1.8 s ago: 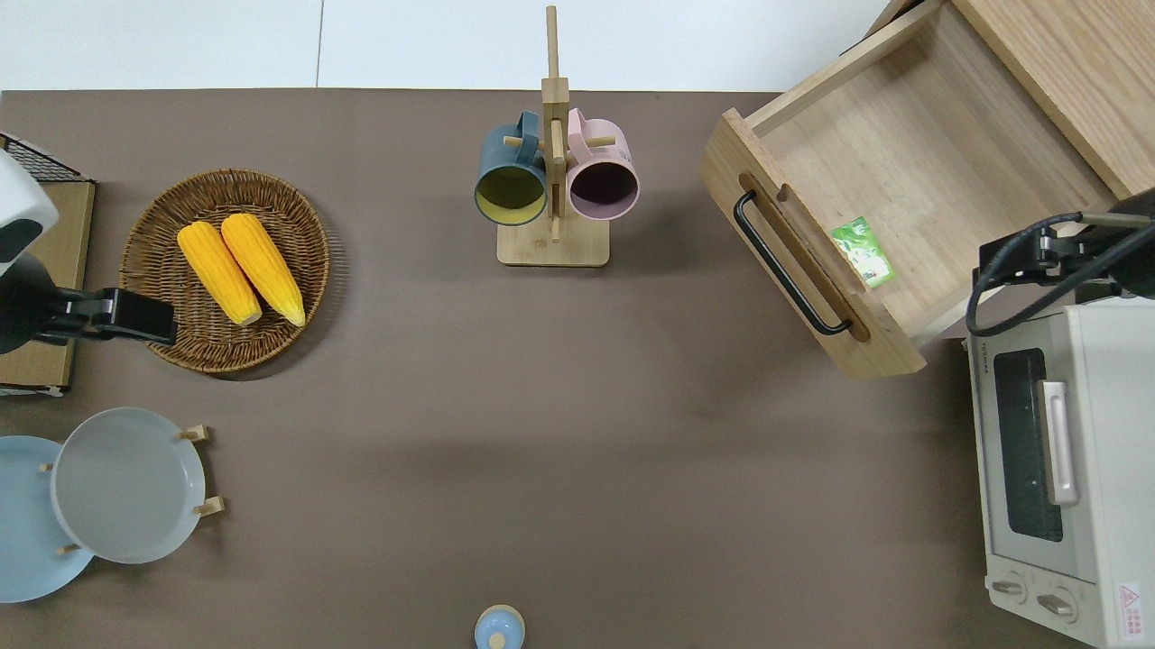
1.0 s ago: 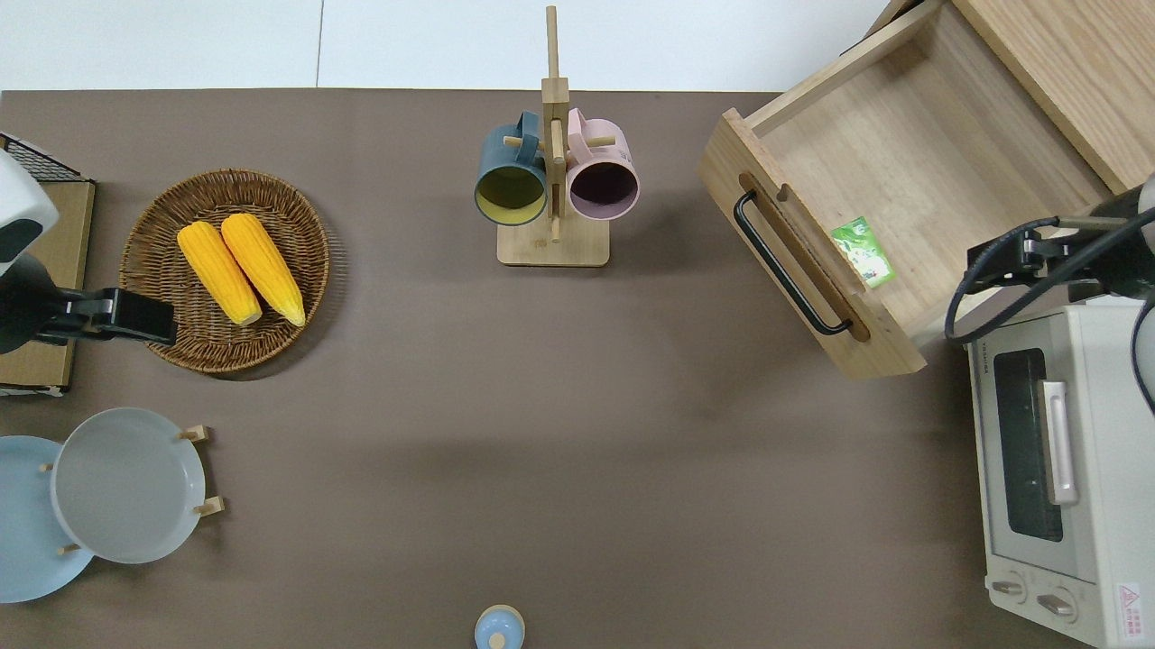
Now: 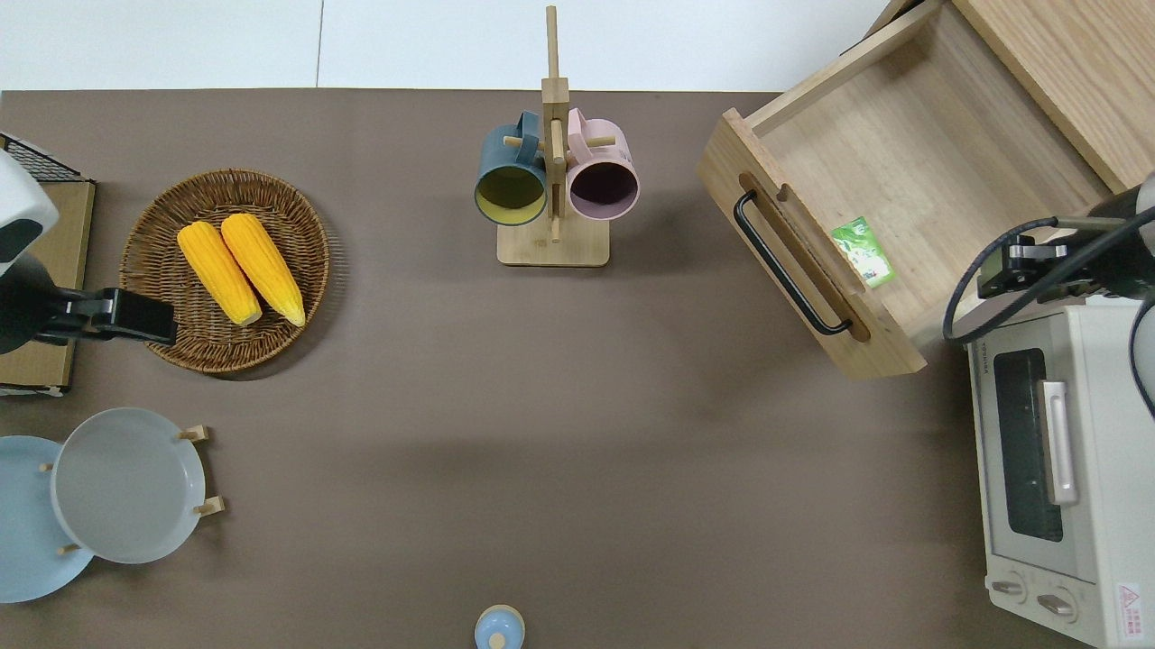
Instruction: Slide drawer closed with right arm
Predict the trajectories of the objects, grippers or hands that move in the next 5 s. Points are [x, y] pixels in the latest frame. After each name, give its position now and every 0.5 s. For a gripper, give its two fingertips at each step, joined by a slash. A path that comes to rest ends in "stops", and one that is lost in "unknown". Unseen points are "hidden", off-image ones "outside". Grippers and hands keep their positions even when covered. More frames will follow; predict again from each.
wooden drawer with black handle: [906, 191] [906, 191] [906, 191] [906, 191] [906, 191] [906, 191] [906, 191] [906, 191] [917, 184] [948, 163] [984, 140]
right gripper: [982, 261]/[980, 292] [1000, 260]/[1000, 292] [992, 263]/[992, 296] [970, 267]/[970, 300] [906, 268]/[907, 300] [852, 261]/[858, 289] [798, 253]/[809, 278] [767, 246]/[782, 267] [789, 232]/[804, 253] [821, 211]/[835, 232] [857, 188]/[871, 210]

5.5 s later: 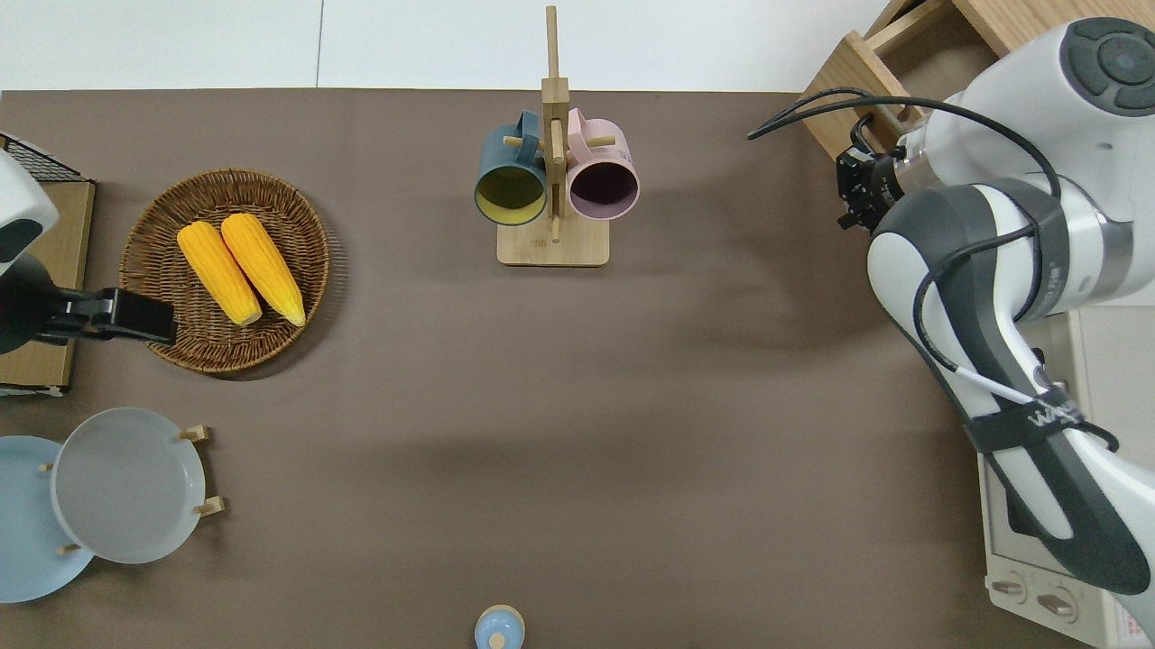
wooden drawer with black handle: [1021, 115] [1040, 103] [1051, 97] [1071, 83] [1084, 74] stops
right gripper: [895, 164]/[910, 186] [915, 152]/[930, 174] [926, 145]/[940, 167] [947, 136]/[962, 157] [961, 129]/[975, 150] [967, 124]/[981, 146] [935, 136]/[949, 158] [891, 172]/[906, 193] [890, 227]/[901, 252] [897, 257]/[905, 285] [914, 270]/[918, 297]

